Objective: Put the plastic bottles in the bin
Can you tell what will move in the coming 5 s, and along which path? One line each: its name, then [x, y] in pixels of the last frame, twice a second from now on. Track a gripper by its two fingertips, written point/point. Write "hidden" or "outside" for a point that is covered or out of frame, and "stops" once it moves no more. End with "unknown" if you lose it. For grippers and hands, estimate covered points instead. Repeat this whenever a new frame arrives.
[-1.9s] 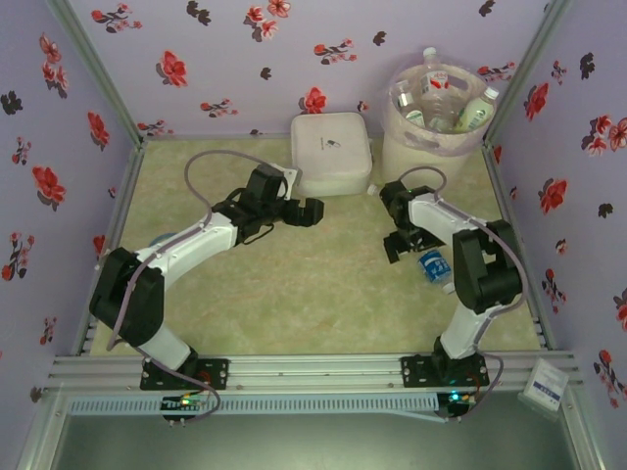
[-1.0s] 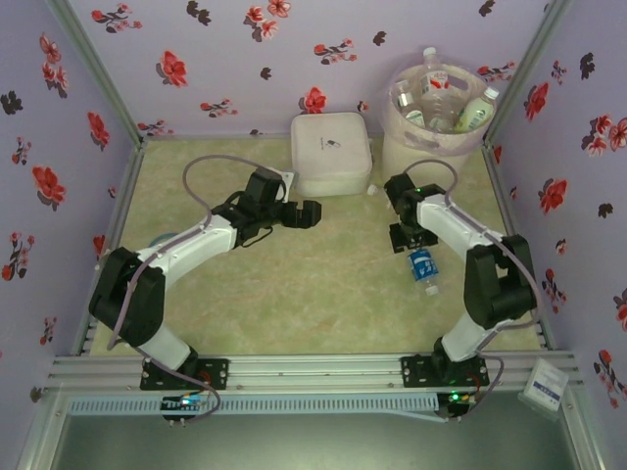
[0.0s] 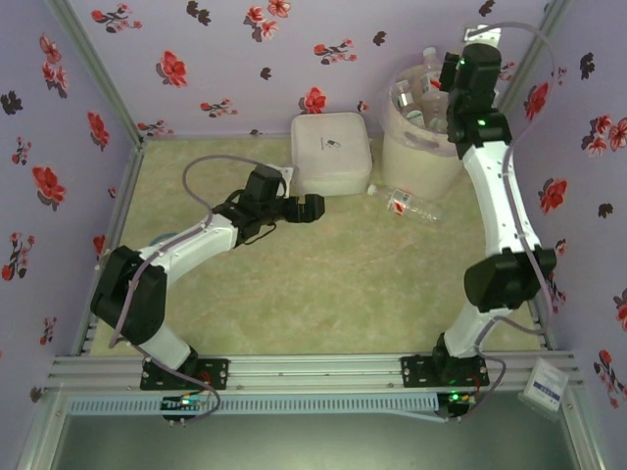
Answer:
blue-label plastic bottle: hidden hidden [443, 116] [442, 119] [442, 122] hidden hidden hidden [408, 135] stops
clear bottle with red label: [405, 204] [405, 204] [405, 204] [405, 204] [405, 204] [403, 207] [401, 213] [400, 219] stops
white bin with plastic liner: [431, 132] [431, 132] [431, 132] [431, 132] [432, 131] [429, 133] [424, 136] [420, 139] stops
large clear bottle with red label: [436, 90] [436, 90] [436, 90] [433, 88] [429, 87] hidden hidden hidden hidden [425, 100] [425, 100]
pale green bottle: [474, 114] [474, 114] [474, 114] [474, 114] [474, 114] hidden hidden hidden hidden [440, 137] [440, 137]
clear bottle with green-white label: [410, 109] [411, 109] [411, 109] [411, 110] [410, 110] [405, 110] [398, 109] [392, 109] stops
robot's right gripper: [448, 67]/[470, 67] [436, 82]/[457, 80] [434, 98]/[462, 100] [438, 91]/[474, 97] [432, 105]/[457, 106] [428, 107]/[447, 110] [413, 107]/[432, 110] [377, 122]/[402, 120] [384, 107]/[420, 105] [423, 175]/[458, 187] [411, 235]/[430, 258]

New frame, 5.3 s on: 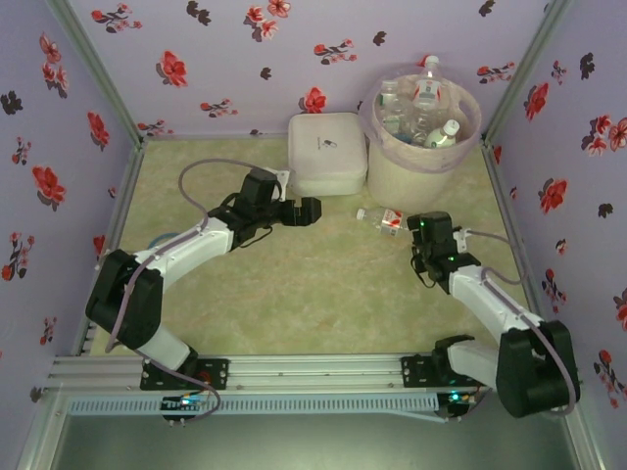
clear bottle with red label: [398, 223] [399, 225] [400, 227] [425, 199] [457, 158] [457, 142] [457, 127] [457, 118] stops
robot's left gripper: [290, 204]/[319, 203] [286, 204]/[315, 203] [285, 203]/[314, 202] [283, 203]/[312, 201] [286, 204]/[315, 201] [282, 201]/[311, 199] [280, 203]/[309, 201] [279, 203]/[308, 200] [279, 203]/[308, 201] [277, 204]/[307, 202] [273, 204]/[302, 202]
robot's right gripper: [408, 234]/[416, 263] [409, 223]/[411, 254] [410, 229]/[411, 253] [423, 209]/[434, 228] [451, 131]/[477, 134] [470, 46]/[496, 43] [445, 80]/[465, 77] [439, 99]/[463, 100] [433, 91]/[473, 93] [439, 81]/[476, 86] [418, 93]/[451, 100]

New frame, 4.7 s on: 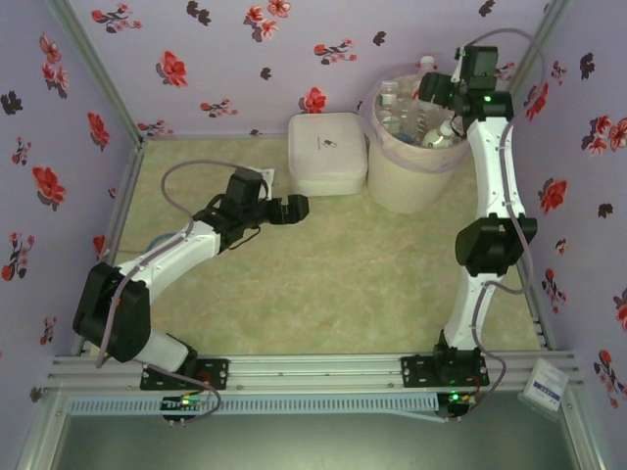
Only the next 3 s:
robot's left gripper: [276, 202]/[305, 200] [256, 193]/[288, 191] [184, 203]/[221, 195] [165, 219]/[201, 212] stops
robot's right gripper: [421, 97]/[453, 103] [428, 84]/[465, 90] [420, 166]/[462, 166] [406, 229]/[442, 227] [413, 221]/[447, 222] [419, 228]/[452, 232] [421, 227]/[454, 232]

